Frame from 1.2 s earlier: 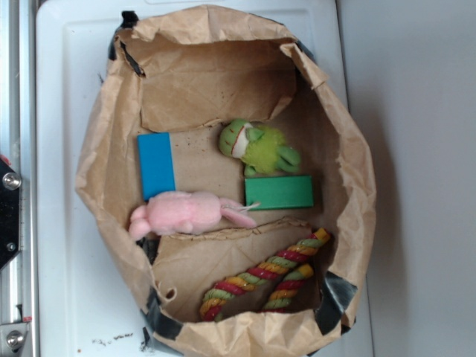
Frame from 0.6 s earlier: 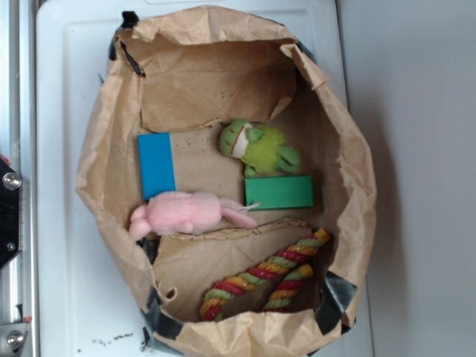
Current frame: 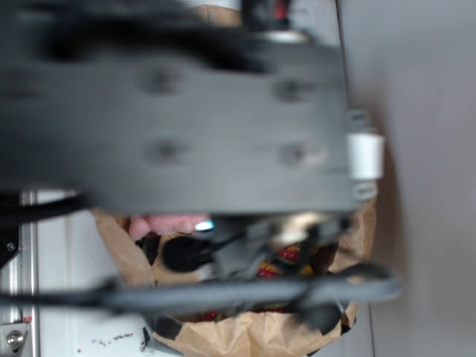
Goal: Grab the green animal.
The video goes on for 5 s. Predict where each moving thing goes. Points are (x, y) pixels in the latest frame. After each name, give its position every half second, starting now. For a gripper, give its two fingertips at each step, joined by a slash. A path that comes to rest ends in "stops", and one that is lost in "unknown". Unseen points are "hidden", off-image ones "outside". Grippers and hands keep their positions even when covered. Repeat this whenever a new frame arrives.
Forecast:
black robot gripper: (249, 242)/(257, 152) (263, 194)/(270, 120) (267, 180)/(277, 113) (240, 182)/(252, 118) (230, 180)/(240, 119) (228, 178)/(236, 119) (225, 178)/(232, 119) (238, 179)/(248, 119) (259, 178)/(272, 118) (271, 175)/(282, 115) (248, 176)/(260, 117)

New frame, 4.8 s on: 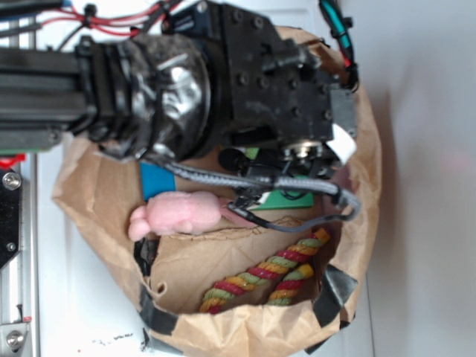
green plush frog: (260, 148) (260, 148) (260, 148) hidden hidden hidden hidden hidden (266, 148) (251, 140) (224, 140)
pink plush bunny: (187, 213) (177, 217) stops
black robot gripper: (268, 175)/(279, 115) (219, 177)/(231, 118) (216, 177)/(227, 119) (238, 175)/(250, 119) (247, 175)/(258, 119) (249, 175)/(259, 121) (257, 170)/(265, 128) (260, 165)/(268, 133) (264, 164)/(271, 132) (254, 157)/(257, 123) (231, 158)/(229, 122)

